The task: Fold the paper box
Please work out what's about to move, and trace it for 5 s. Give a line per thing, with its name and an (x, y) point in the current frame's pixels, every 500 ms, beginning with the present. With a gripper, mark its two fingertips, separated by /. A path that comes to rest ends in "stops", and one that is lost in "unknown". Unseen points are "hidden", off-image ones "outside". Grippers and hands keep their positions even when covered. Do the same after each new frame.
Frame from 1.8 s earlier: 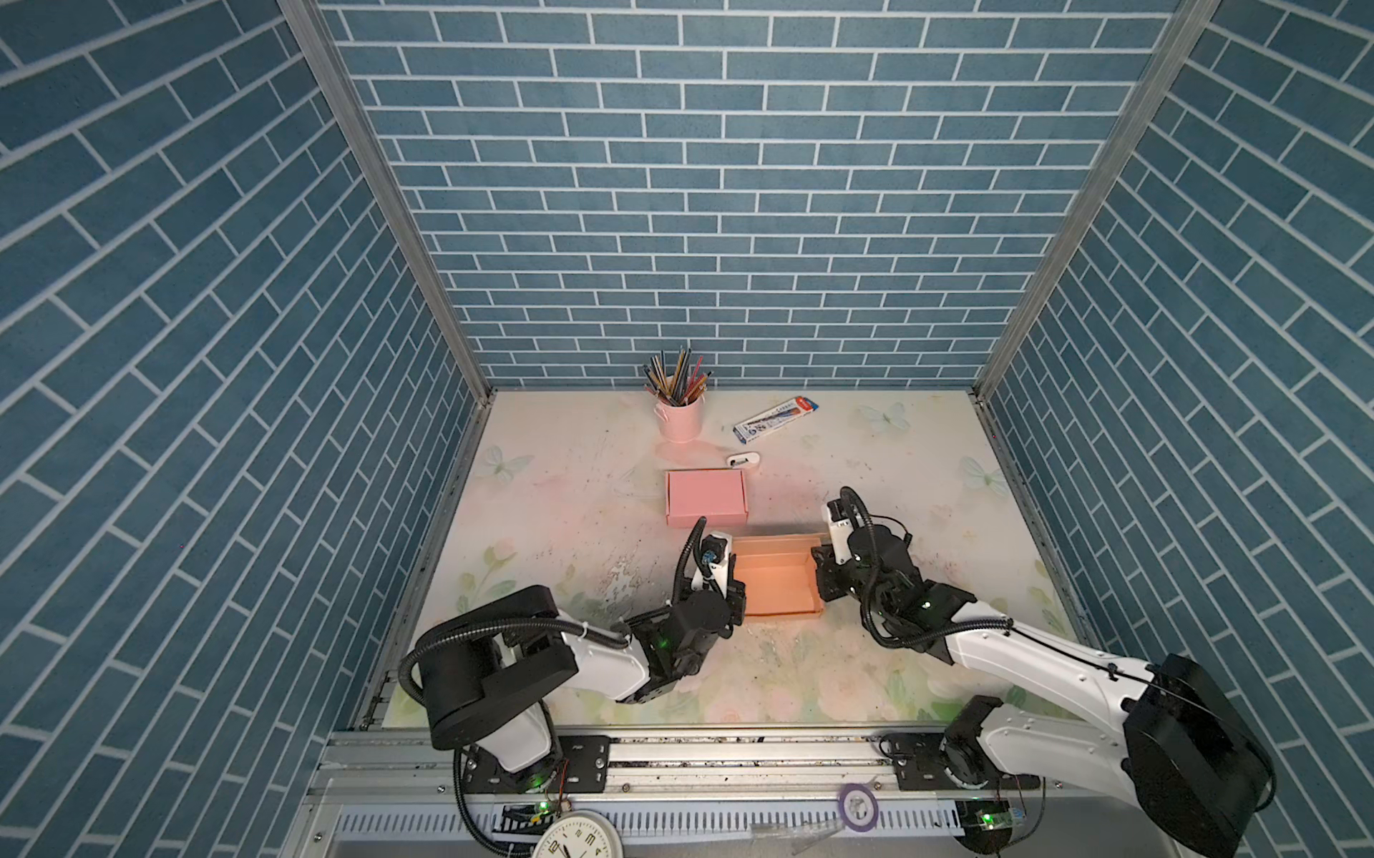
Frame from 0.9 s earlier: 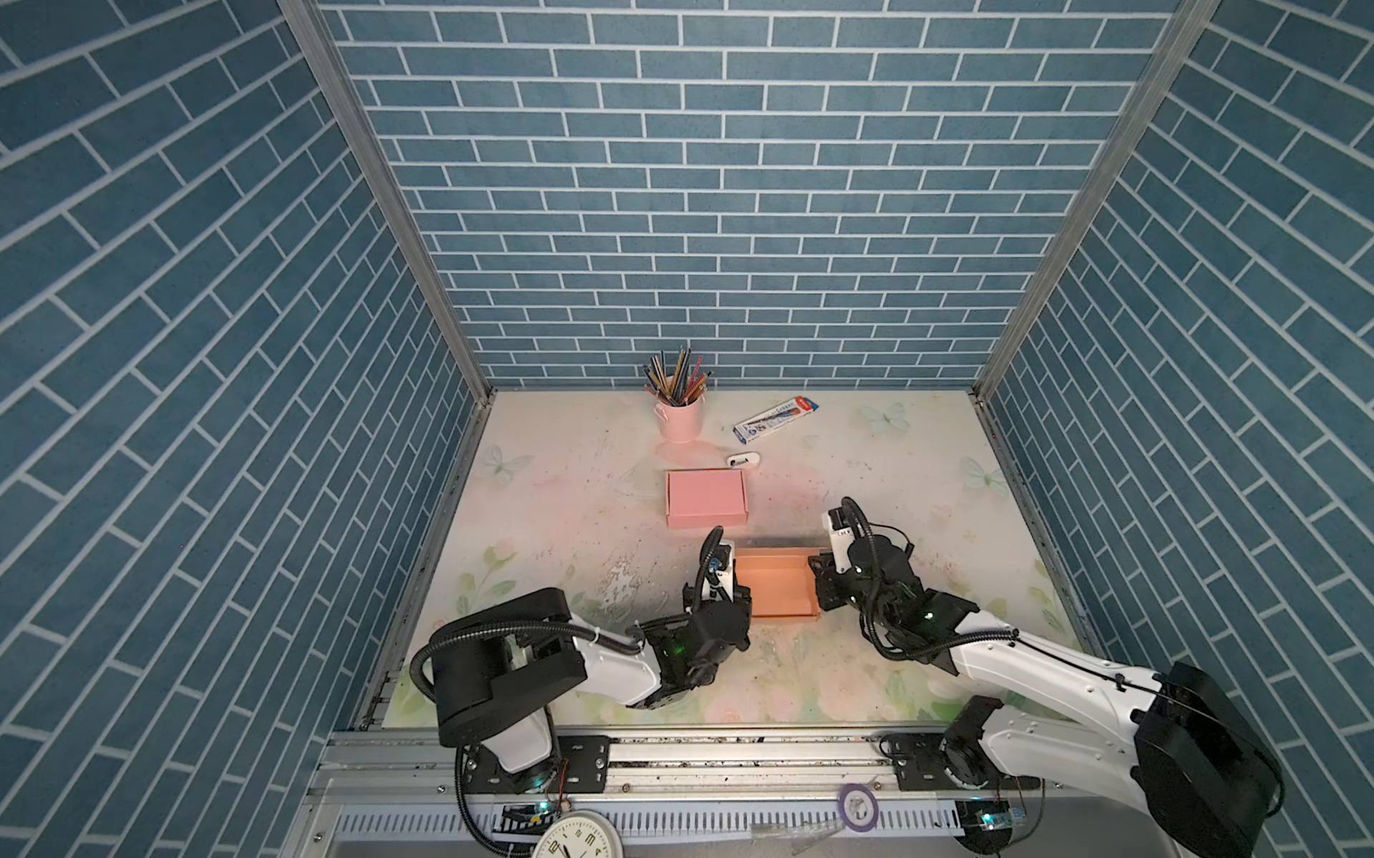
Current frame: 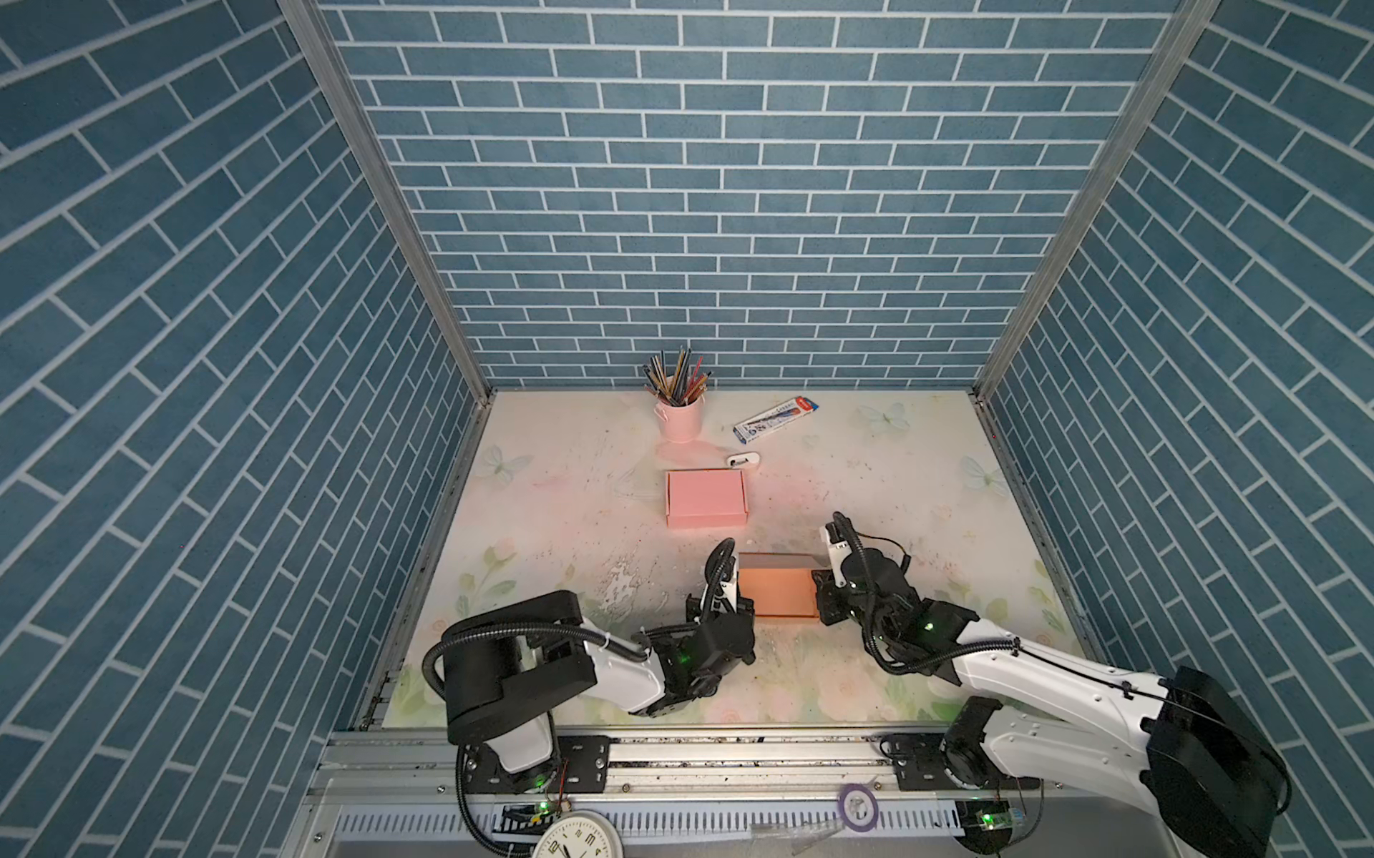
robot's left gripper: (735, 575)/(737, 575) (739, 580)/(741, 581) (740, 584)/(742, 584) (740, 584)/(743, 585) (741, 583)/(743, 584) (730, 581)/(733, 581) (724, 582)/(758, 592) (705, 595)/(751, 615) (691, 559)/(735, 572) (700, 548)/(739, 555) (706, 559)/(738, 566)
robot's right gripper: (812, 575)/(818, 573) (814, 588)/(826, 585) (808, 600)/(836, 593) (799, 616)/(827, 607) (807, 625)/(834, 614) (809, 630)/(834, 619) (811, 625)/(838, 615) (819, 607)/(848, 596) (812, 577)/(844, 567) (809, 546)/(840, 540) (801, 558)/(830, 552)

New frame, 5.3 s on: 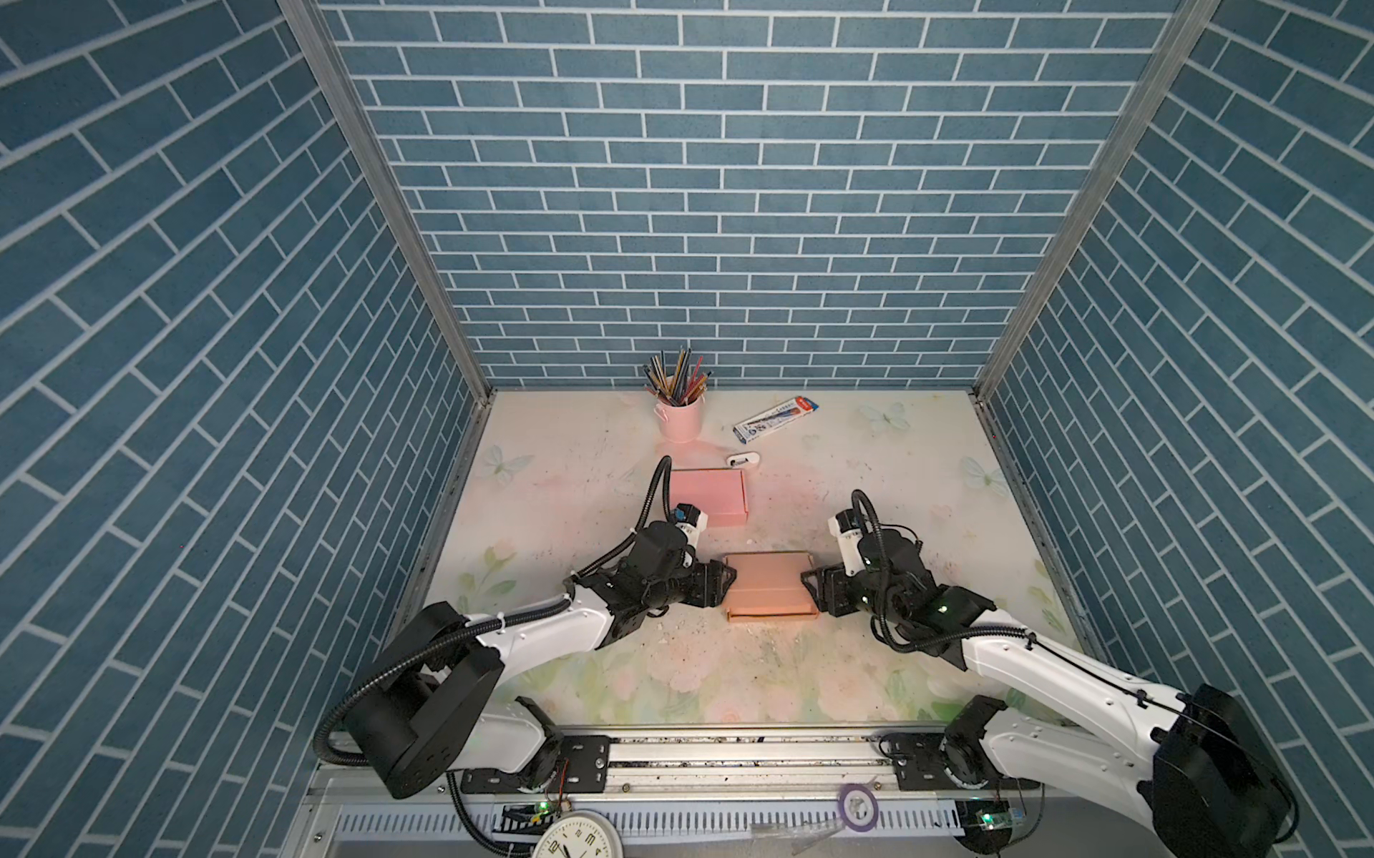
robot's left gripper: (704, 568)/(734, 574) (706, 576)/(735, 581) (709, 580)/(737, 585) (710, 586)/(737, 591) (710, 585)/(737, 591) (708, 586)/(741, 595) (719, 608)/(753, 623) (720, 617)/(755, 632) (723, 621)/(757, 635) (727, 626)/(760, 640) (729, 632)/(761, 645)
robot's right gripper: (803, 576)/(831, 570) (799, 584)/(826, 579) (798, 590)/(824, 584) (798, 595)/(824, 590) (799, 595)/(825, 590) (805, 595)/(831, 590) (806, 623)/(832, 616) (806, 629)/(832, 623) (803, 631)/(828, 625) stops

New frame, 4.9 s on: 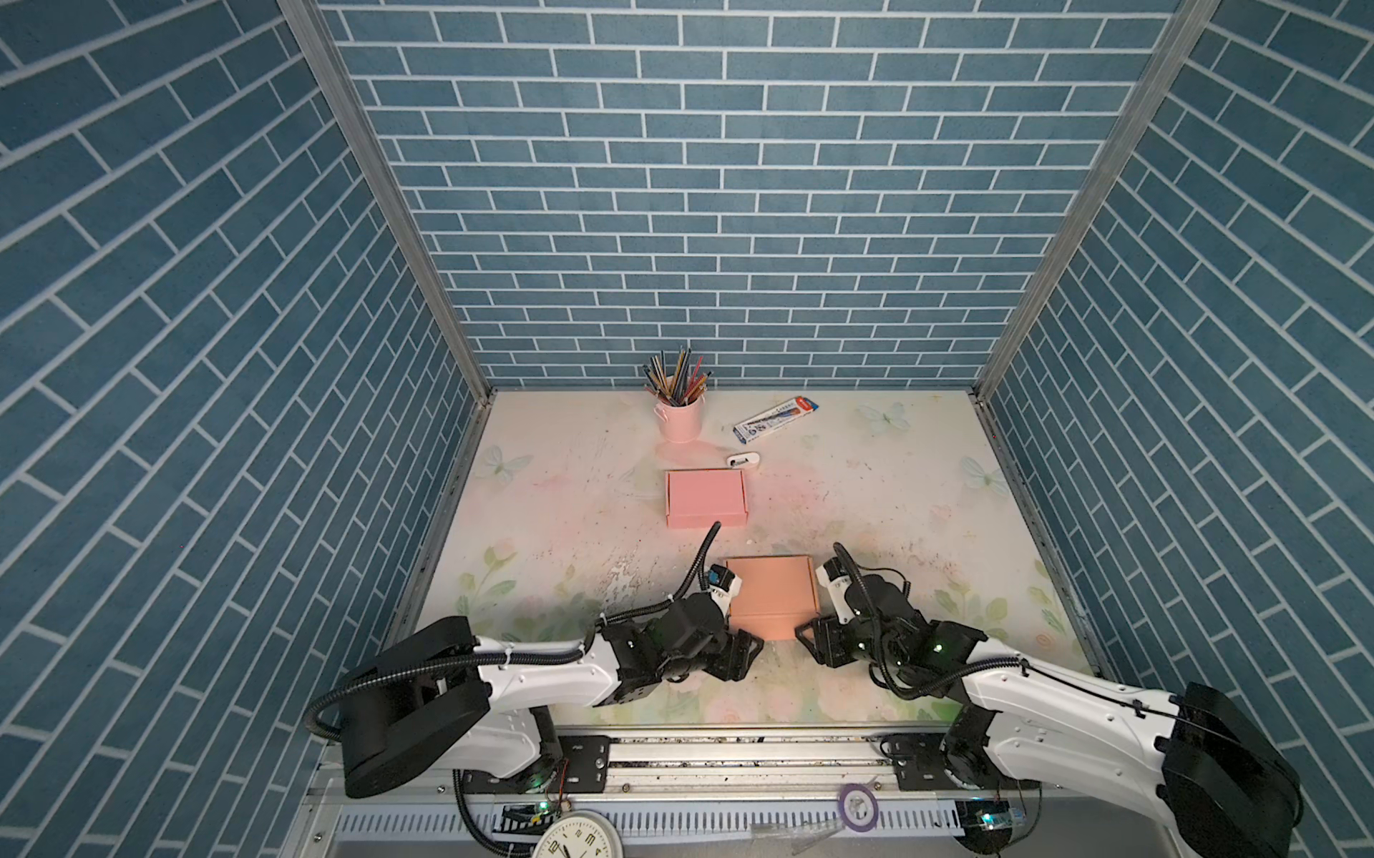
robot's left gripper: (730, 631)/(762, 645) (730, 634)/(760, 647) (728, 634)/(757, 646) (730, 633)/(758, 645) (730, 632)/(758, 644) (731, 632)/(759, 644) (729, 629)/(757, 641) (722, 605)/(754, 615) (723, 585)/(753, 592) stops

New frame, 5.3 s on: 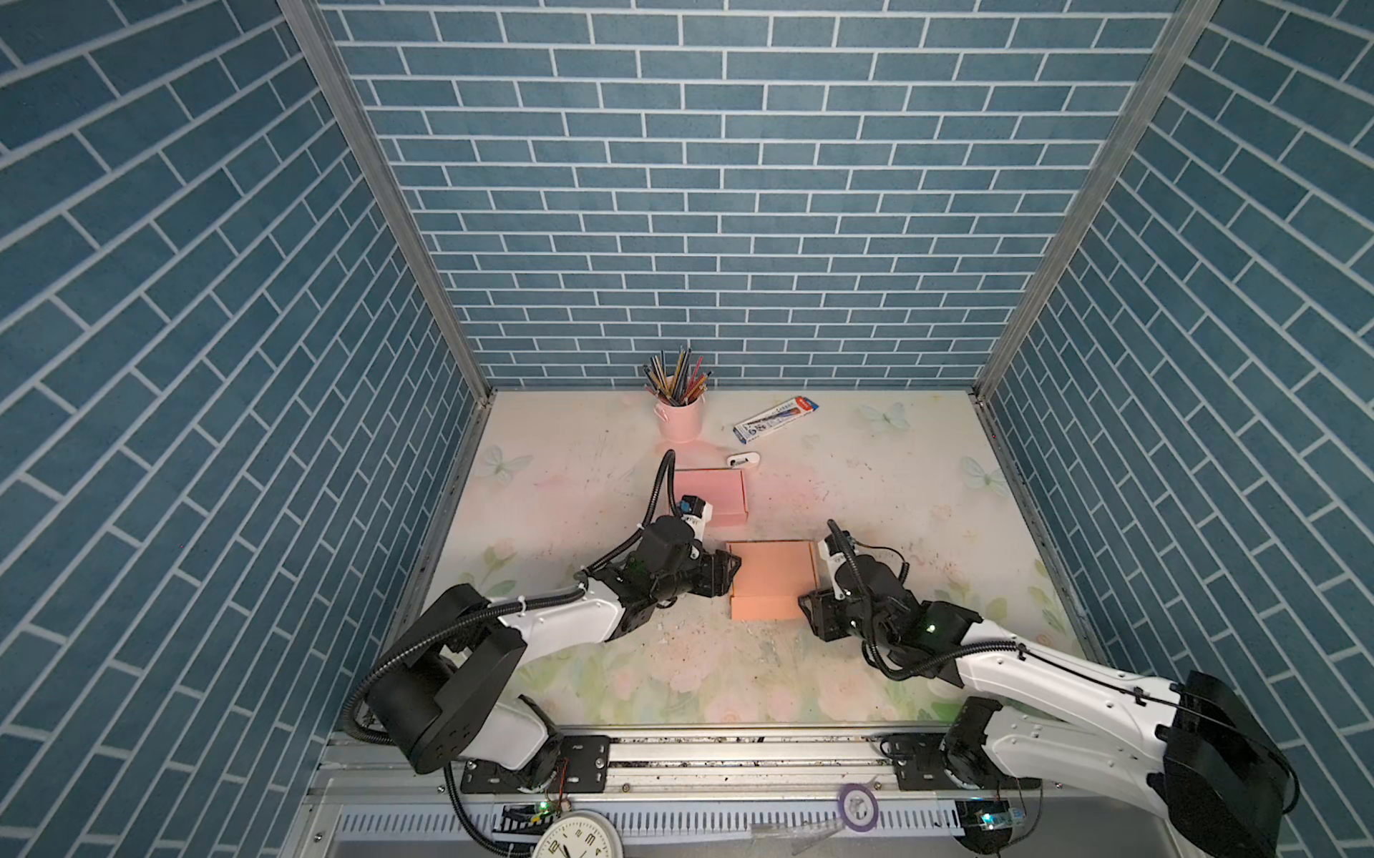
robot's left gripper: (710, 556)/(739, 562) (726, 521)/(757, 528) (733, 530)/(761, 537) (733, 545)/(758, 552) (732, 564)/(756, 573) (726, 587)/(751, 597) (729, 608)/(754, 619) (731, 625)/(756, 637) (728, 630)/(752, 641) (723, 631)/(747, 642) (731, 641)/(755, 653)
robot's right gripper: (800, 601)/(823, 596) (797, 608)/(816, 604) (792, 614)/(811, 609) (793, 620)/(812, 615) (797, 620)/(816, 616) (798, 620)/(818, 616) (800, 623)/(820, 618) (801, 622)/(822, 617) (801, 622)/(821, 618) (809, 630)/(825, 626) (809, 641)/(819, 638)

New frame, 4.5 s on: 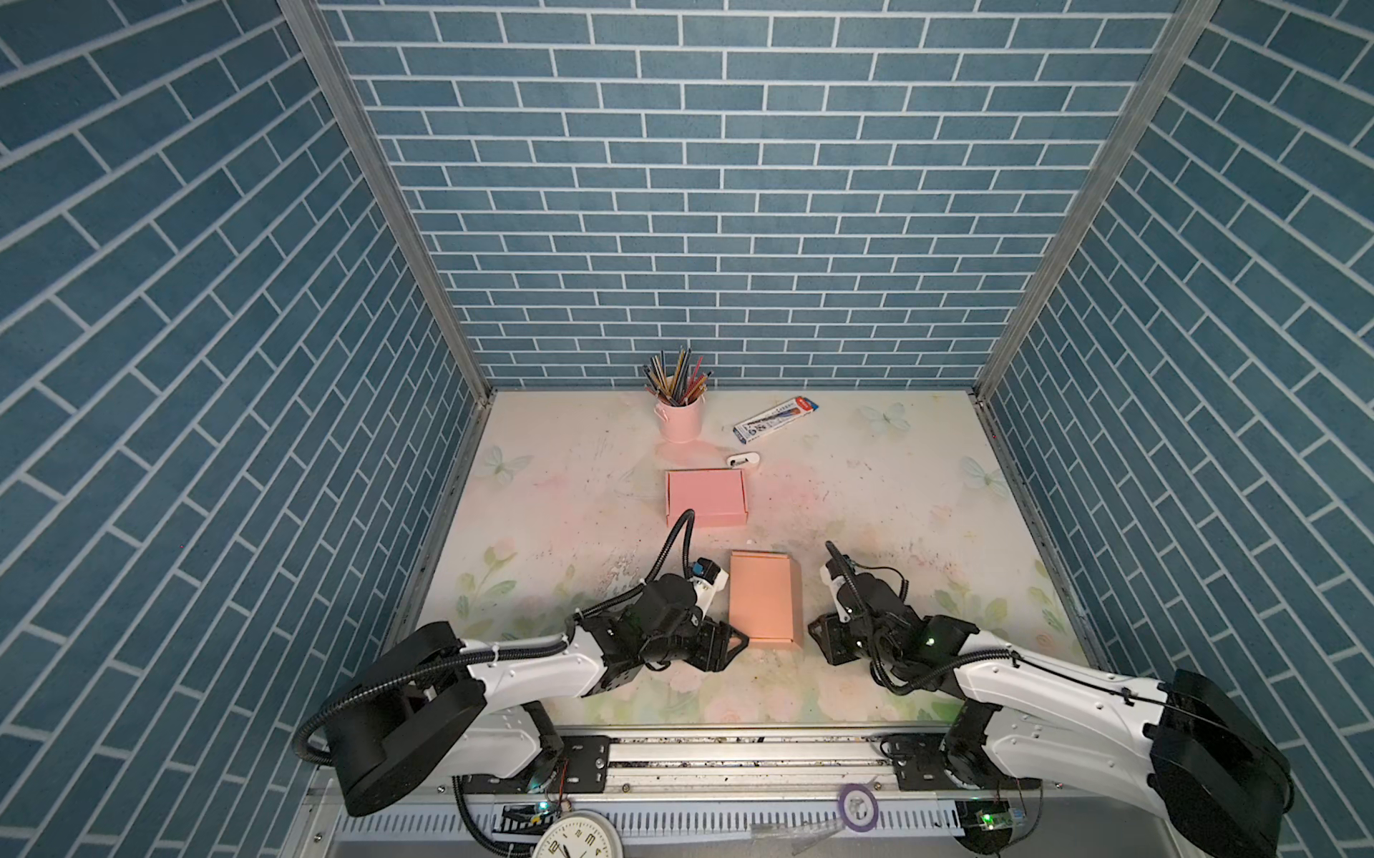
robot's left gripper: (723, 631)/(747, 642) (731, 641)/(755, 653) (733, 646)/(757, 657) (733, 647)/(757, 658) (721, 633)/(749, 644) (701, 595)/(731, 601) (711, 567)/(740, 571) (722, 572)/(748, 575) (726, 571)/(750, 574) (725, 570)/(749, 573) (715, 587)/(740, 592)
robot's right gripper: (809, 630)/(825, 626) (809, 641)/(819, 638) (800, 637)/(809, 635) (797, 637)/(806, 634) (804, 631)/(814, 628) (812, 605)/(822, 603) (808, 577)/(817, 576) (791, 561)/(799, 560) (782, 561)/(789, 560) (783, 567)/(792, 566) (802, 590)/(811, 588)

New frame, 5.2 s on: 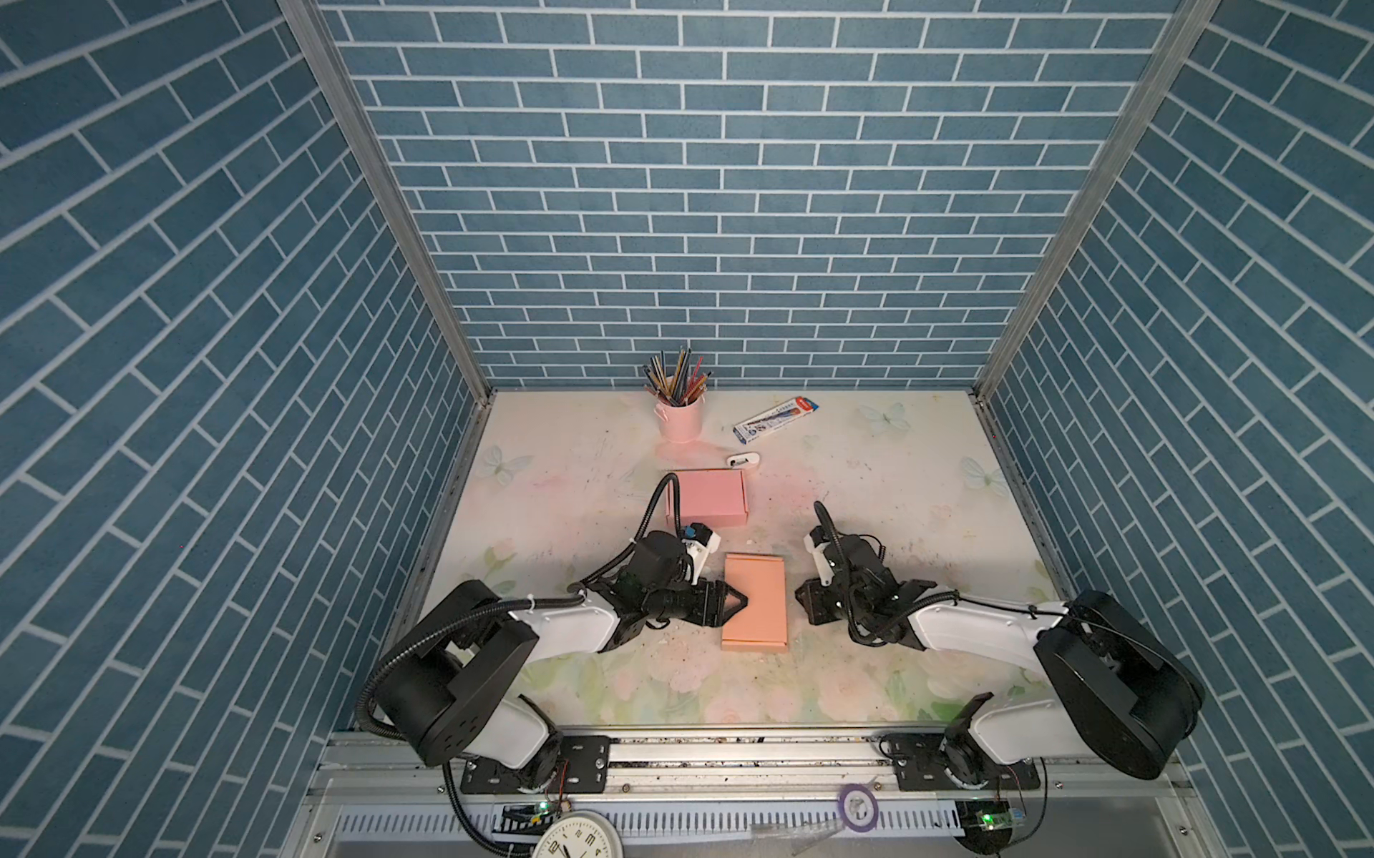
robot's left gripper: (721, 595)/(746, 602) (728, 604)/(752, 611) (727, 604)/(752, 610) (716, 617)/(746, 626) (725, 636)/(753, 646) (728, 641)/(756, 649) (722, 638)/(751, 646) (716, 638)/(745, 646) (704, 641)/(735, 653) (718, 678)/(745, 702) (730, 680)/(757, 708)
robot's right gripper: (796, 596)/(805, 594) (786, 597)/(795, 595) (790, 600)/(798, 598) (802, 628)/(812, 626) (792, 640)/(801, 637) (789, 638)/(798, 635) (784, 644)/(793, 642) (784, 653)/(794, 649) (788, 627)/(811, 621) (782, 576)/(810, 571) (765, 546)/(791, 541)

